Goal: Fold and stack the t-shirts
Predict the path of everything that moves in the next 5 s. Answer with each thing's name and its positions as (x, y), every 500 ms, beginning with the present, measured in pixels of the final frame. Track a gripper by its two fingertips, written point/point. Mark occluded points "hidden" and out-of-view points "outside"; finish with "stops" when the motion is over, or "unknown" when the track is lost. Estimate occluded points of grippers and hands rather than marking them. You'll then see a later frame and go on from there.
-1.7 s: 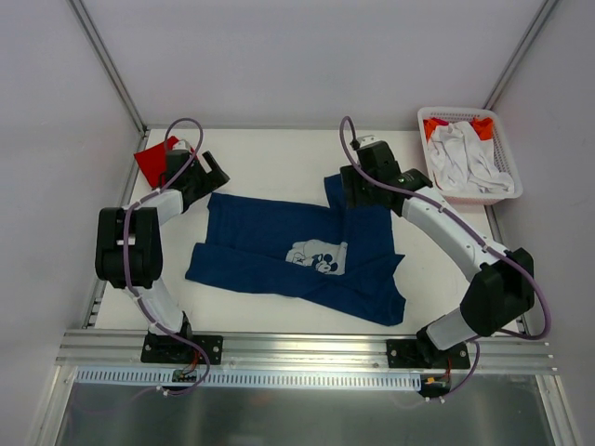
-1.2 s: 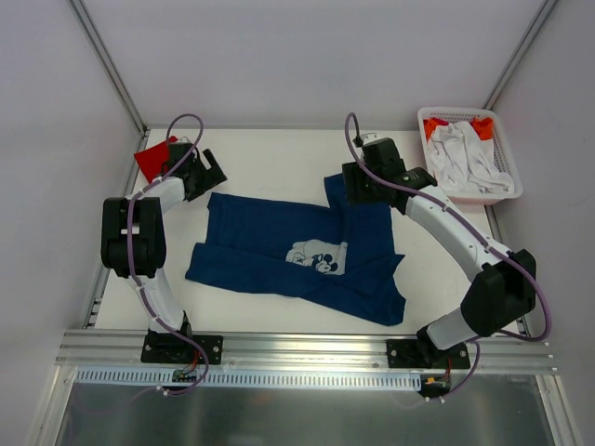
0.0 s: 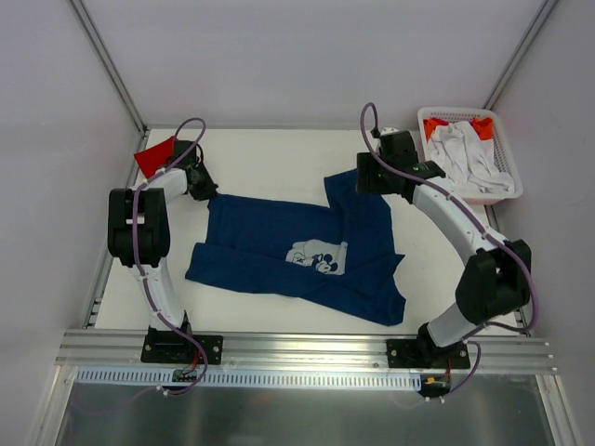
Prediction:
navy blue printed t-shirt: (311, 250) (311, 250) (311, 250) (311, 250) (311, 250) (311, 250) (311, 250) (311, 250) (310, 253) (308, 261) (306, 267)
robot's left gripper: (215, 195)/(216, 194) (215, 195)/(216, 195) (216, 195)/(216, 195) (216, 195)/(216, 195) (216, 195)/(216, 195) (216, 195)/(216, 195) (215, 195)/(216, 195) (210, 189)/(210, 188) (206, 200)/(207, 199) (200, 214)/(200, 214) (195, 231)/(196, 231)
robot's right gripper: (358, 188)/(379, 187) (358, 175)/(376, 178) (363, 165)/(378, 170) (362, 170)/(374, 178) (362, 171)/(368, 175) (364, 172)/(364, 172) (366, 179)/(366, 179) (376, 167)/(376, 167) (383, 183)/(383, 183) (382, 211)/(382, 211) (391, 243)/(391, 243)

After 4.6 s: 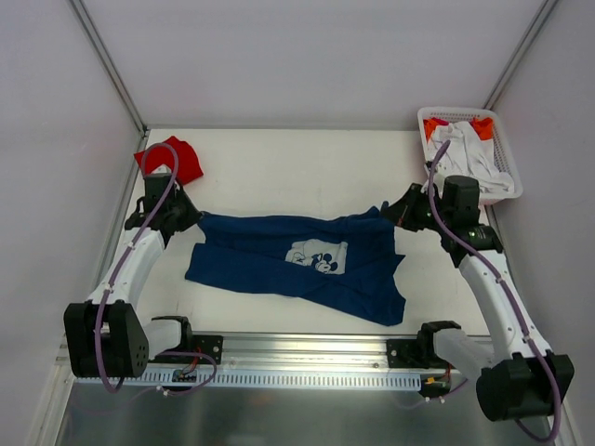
robot's left gripper: (199, 215)/(200, 215) (195, 233)/(196, 232) (194, 249)/(195, 248) (189, 255)/(189, 254) (186, 258)/(188, 257) (176, 266)/(196, 249) (182, 254)/(202, 237) (187, 243)/(206, 228) (216, 232)/(238, 225) (216, 235)/(239, 229) (220, 256)/(242, 250)
robot's right gripper: (381, 213)/(381, 213) (392, 245)/(392, 245) (398, 275)/(398, 275) (400, 292)/(400, 292) (400, 301)/(401, 302) (395, 296)/(405, 301) (385, 277)/(396, 284) (374, 272)/(392, 283) (349, 267)/(372, 265) (343, 263)/(366, 258) (342, 275)/(364, 270)

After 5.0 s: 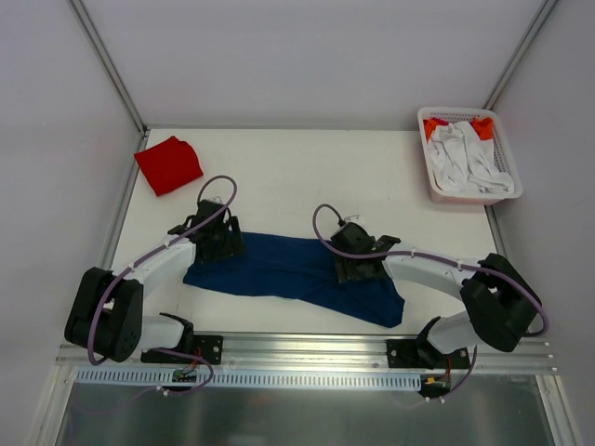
navy blue printed t-shirt: (303, 270) (306, 267) (308, 263) (311, 259) (311, 258) (307, 256) (301, 248) (299, 238) (302, 233) (307, 228) (312, 234)
robot's left gripper: (220, 255)/(242, 250) (223, 255)/(246, 249) (232, 260)/(254, 254) (241, 265)/(263, 257) (243, 263)/(265, 254) (243, 264)/(264, 255) (243, 268)/(264, 258) (250, 275)/(271, 265) (270, 280)/(292, 272) (298, 286)/(321, 281) (314, 296)/(338, 292)
robot's right gripper: (343, 275)/(365, 270) (334, 266)/(355, 261) (337, 243)/(357, 239) (336, 221)/(356, 216) (346, 248)/(367, 242) (346, 254)/(367, 247) (340, 233)/(361, 225) (337, 211)/(357, 203) (329, 192)/(348, 185) (321, 182)/(340, 175) (316, 174)/(337, 168)

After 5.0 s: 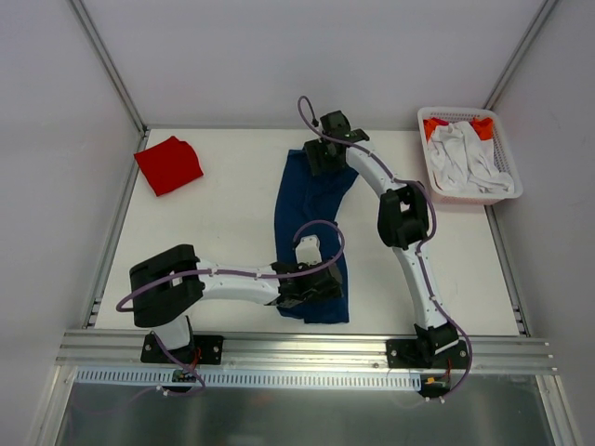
robot's left gripper: (313, 295)/(337, 292) (311, 298)/(339, 296) (286, 264)/(319, 266) (246, 265)/(278, 262) (242, 288)/(272, 283) (242, 300)/(271, 295) (252, 296)/(279, 288) (253, 291)/(277, 282) (260, 287)/(283, 278) (264, 288)/(283, 280) (277, 305)/(292, 299)
robot's right gripper: (316, 175)/(337, 169) (315, 172)/(336, 168) (321, 152)/(344, 147) (332, 192)/(357, 185) (331, 241)/(358, 232) (325, 283)/(353, 274) (327, 300)/(355, 295) (331, 294)/(356, 295) (323, 296)/(345, 298) (310, 294)/(329, 295) (308, 294)/(326, 296)

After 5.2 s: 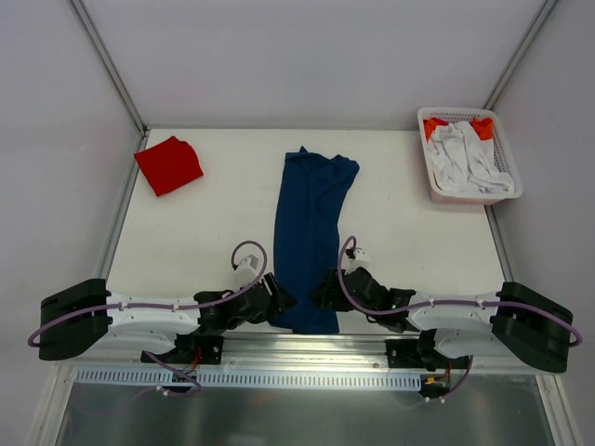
navy blue printed t-shirt: (311, 239) (311, 241) (311, 240) (313, 227) (314, 215) (315, 206) (314, 202) stops
robot's left gripper: (279, 308)/(293, 302) (278, 312)/(278, 311) (278, 307)/(278, 307) (281, 270)/(282, 270) (282, 238)/(283, 238) (282, 220)/(283, 219) (287, 203)/(287, 203) (278, 203)/(302, 199) (273, 205)/(300, 200) (258, 212)/(287, 207) (255, 239)/(285, 234)
robot's right gripper: (310, 296)/(325, 297) (321, 301)/(321, 301) (325, 296)/(325, 296) (328, 276)/(328, 276) (333, 246)/(333, 246) (330, 225)/(331, 225) (329, 213)/(329, 213) (324, 213)/(336, 215) (323, 205)/(336, 208) (332, 184)/(347, 187) (318, 210)/(333, 210)

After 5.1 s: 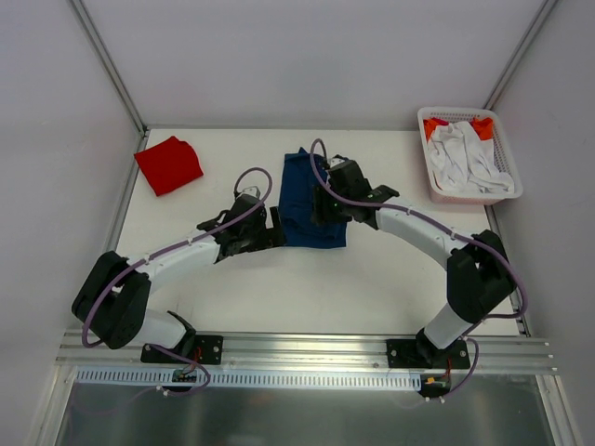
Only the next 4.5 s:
robot's left gripper: (255, 244)/(285, 239) (249, 252)/(279, 246) (248, 254)/(277, 248) (246, 256)/(276, 250) stops
robot's right gripper: (312, 220)/(328, 218) (319, 233)/(333, 228) (301, 224)/(314, 218) (306, 234)/(318, 228) (309, 236)/(315, 233) (312, 234)/(313, 234) (316, 221)/(316, 221) (319, 177)/(319, 177) (318, 189)/(327, 186) (316, 181)/(326, 178)

